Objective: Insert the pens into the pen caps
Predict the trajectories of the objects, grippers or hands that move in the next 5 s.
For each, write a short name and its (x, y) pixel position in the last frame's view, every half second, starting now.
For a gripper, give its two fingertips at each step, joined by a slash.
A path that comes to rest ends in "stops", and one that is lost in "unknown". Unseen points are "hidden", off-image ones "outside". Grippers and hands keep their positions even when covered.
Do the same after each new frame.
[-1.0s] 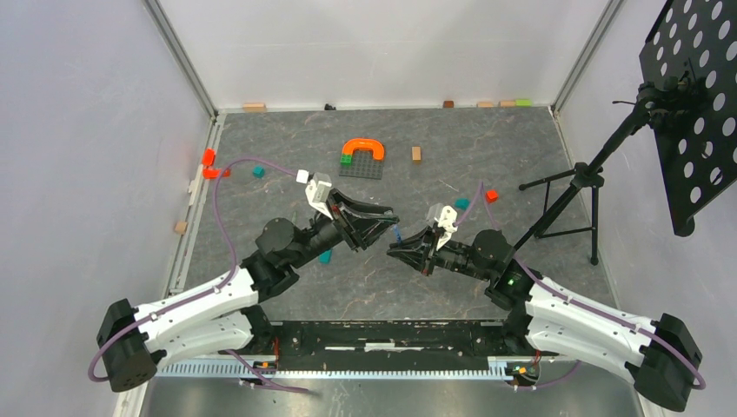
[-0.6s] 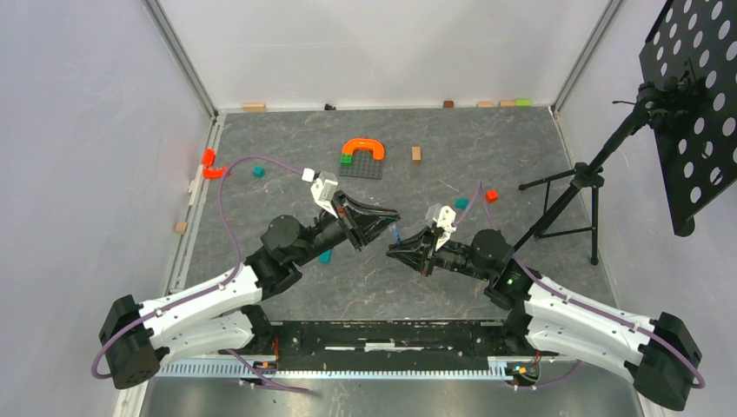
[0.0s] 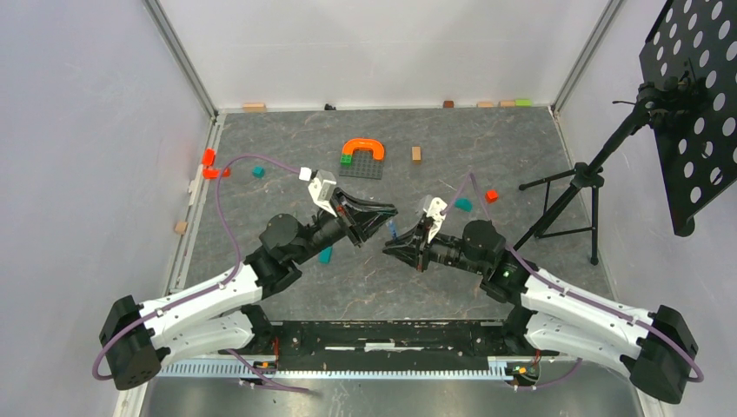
blue pen: (394, 233) (390, 225) (388, 221) (387, 223) (386, 226) (389, 239) (394, 222) hidden hidden (402, 240) (402, 248)
robot's left gripper: (396, 207)/(397, 209) (389, 196)/(391, 197) (381, 193)/(383, 193) (379, 194)/(381, 194) (388, 196)/(389, 197) (396, 218)/(396, 221) (398, 195)/(399, 197) (399, 184)/(402, 184) (400, 199)/(403, 201) (400, 224)/(401, 227) (397, 224)/(399, 227)
robot's right gripper: (384, 246)/(384, 245) (385, 236)/(385, 236) (387, 233)/(388, 232) (384, 236)/(385, 235) (376, 244)/(377, 244) (378, 263)/(378, 262) (385, 240)/(385, 240) (404, 216)/(404, 216) (400, 232)/(401, 232) (395, 256)/(395, 256) (397, 258)/(397, 257)

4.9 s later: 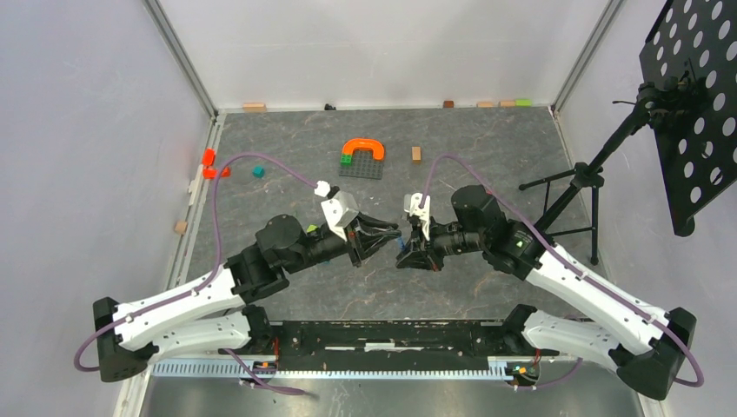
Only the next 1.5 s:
robot's left gripper: (399, 229)/(401, 232) (368, 205)/(371, 206) (347, 228)/(350, 229) (352, 263)/(366, 266)
robot's right gripper: (396, 261)/(396, 260) (398, 270)/(398, 269) (415, 273)/(416, 273) (404, 269)/(420, 259)

